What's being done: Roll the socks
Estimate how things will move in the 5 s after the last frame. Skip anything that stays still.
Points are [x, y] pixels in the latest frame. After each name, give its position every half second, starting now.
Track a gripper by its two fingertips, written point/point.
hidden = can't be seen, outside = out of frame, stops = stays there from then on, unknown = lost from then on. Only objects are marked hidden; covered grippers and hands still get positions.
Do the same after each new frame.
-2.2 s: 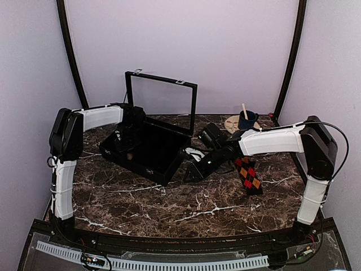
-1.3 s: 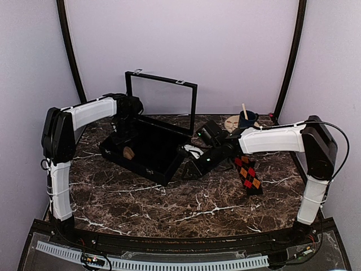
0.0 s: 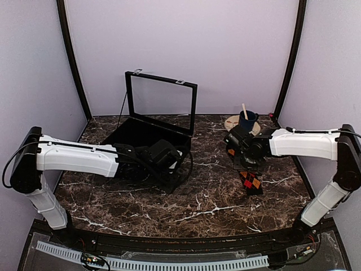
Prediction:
black, red and orange argyle sock: [244, 169] [244, 169] [238, 171] [208, 185] [197, 191] [196, 192] [196, 192] [192, 198] [184, 211] [128, 217] [171, 211]
left gripper: [168, 191]/[175, 184] [166, 205]/[176, 198] [165, 205]/[175, 198] [156, 203]/[164, 193] [147, 214]/[155, 203] [143, 219]/[152, 208] [141, 219]/[151, 208] [134, 215]/[143, 203] [123, 205]/[129, 193] [105, 196]/[111, 182] [113, 199]/[119, 184]
right gripper: [236, 169]/[252, 172] [246, 186]/[264, 186] [240, 199]/[252, 199] [203, 218]/[211, 219] [182, 227]/[188, 229] [180, 238]/[186, 240] [186, 236]/[191, 238] [177, 232]/[183, 234] [158, 225]/[162, 227] [131, 194]/[136, 198] [185, 192]/[190, 197]

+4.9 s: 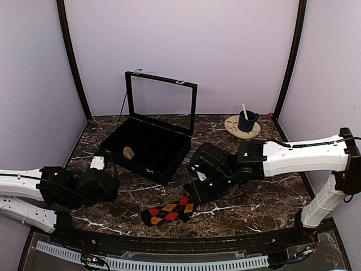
left gripper: [112, 199]/[118, 183] [117, 201]/[122, 186] [121, 203]/[127, 188] [122, 204]/[127, 189] [123, 206]/[129, 191] [135, 207]/[142, 193] [146, 208]/[153, 196] [156, 210]/[165, 199] [159, 219]/[169, 209] [158, 223]/[167, 211] [155, 223]/[162, 213]
right gripper: [188, 190]/[192, 196] [175, 198]/[180, 202] [163, 206]/[168, 209] [155, 213]/[161, 216] [143, 217]/[156, 220] [152, 210]/[166, 211] [177, 192]/[186, 196] [204, 172]/[209, 181] [199, 174]/[205, 180] [182, 194]/[187, 200] [177, 206]/[182, 212]

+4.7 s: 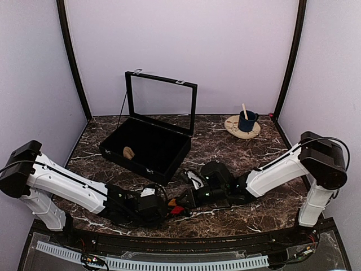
black, red and orange argyle sock: [169, 209] [170, 211] [170, 213] [171, 213] [172, 214] [172, 214] [173, 212] [180, 210] [187, 207] [191, 204] [193, 203]
left gripper: [157, 224]/[166, 212] [154, 223]/[161, 214] [153, 222]/[158, 215] [157, 219]/[160, 216] [159, 218]/[161, 215] [160, 213]/[162, 210] [162, 203]/[165, 200] [175, 198]/[178, 195] [183, 194]/[186, 191] [182, 189]/[187, 184] [176, 199]/[185, 192]
right gripper: [176, 200]/[182, 207] [178, 208]/[182, 214] [181, 214]/[184, 219] [182, 211]/[188, 219] [175, 204]/[185, 214] [182, 208]/[190, 218] [184, 213]/[193, 223] [187, 216]/[195, 227] [193, 214]/[199, 226] [197, 211]/[203, 223] [200, 205]/[207, 217]

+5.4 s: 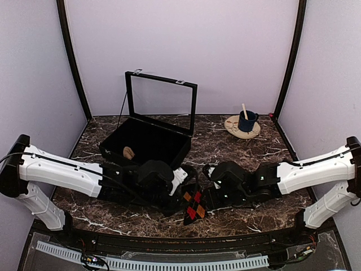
black, red and orange argyle sock: [193, 203] [193, 203] [193, 203] [193, 203] hidden hidden hidden [191, 204] [188, 203] [185, 201] [183, 200]
left gripper: [169, 215]/[182, 205] [171, 243]/[185, 235] [178, 234]/[191, 229] [182, 233]/[194, 229] [182, 232]/[194, 229] [180, 232]/[192, 229] [178, 231]/[190, 229] [180, 226]/[186, 224] [180, 218]/[184, 215] [176, 214]/[179, 211] [173, 211]/[176, 209]
right gripper: [202, 196]/[209, 209] [213, 192]/[220, 202] [217, 191]/[225, 201] [217, 191]/[226, 201] [216, 191]/[226, 200] [216, 190]/[226, 200] [216, 190]/[226, 200] [216, 192]/[225, 201] [213, 197]/[222, 206] [204, 209]/[216, 217] [193, 213]/[208, 219]

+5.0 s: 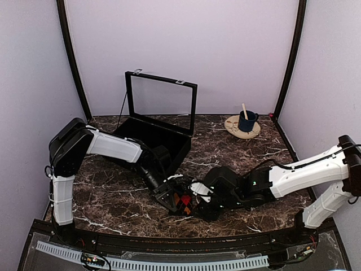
left gripper: [173, 211]/[176, 209] [171, 208]/[175, 206] [171, 209]/[174, 207] [170, 208]/[174, 206] [170, 208]/[174, 206] [170, 207]/[174, 205] [169, 200]/[174, 196] [162, 197]/[171, 192] [155, 204]/[172, 199] [155, 213]/[173, 207] [157, 216]/[176, 209]
right gripper: [192, 213]/[208, 220] [187, 214]/[203, 222] [184, 214]/[200, 221] [184, 213]/[200, 221] [185, 213]/[201, 221] [186, 213]/[201, 221] [185, 216]/[199, 221] [185, 214]/[197, 218] [186, 209]/[194, 213] [182, 209]/[188, 212] [183, 209]/[188, 212]

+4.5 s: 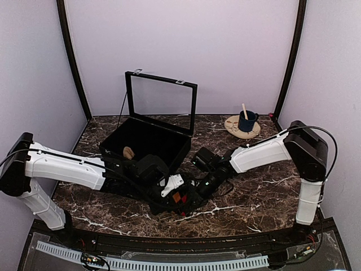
left gripper: [155, 214]/[173, 208] [158, 216]/[176, 209] [160, 217]/[178, 211] [162, 218]/[179, 212] [164, 218]/[180, 212] [166, 219]/[181, 212] [163, 221]/[178, 211] [161, 220]/[175, 211] [162, 220]/[175, 211] [163, 220]/[176, 210] [164, 218]/[178, 209]
right gripper: [182, 209]/[188, 212] [183, 209]/[188, 212] [184, 208]/[189, 212] [185, 209]/[190, 212] [186, 209]/[191, 212] [187, 209]/[192, 213] [187, 210]/[192, 213] [187, 210]/[192, 213] [186, 209]/[191, 212] [189, 206]/[194, 210] [193, 202]/[199, 207]

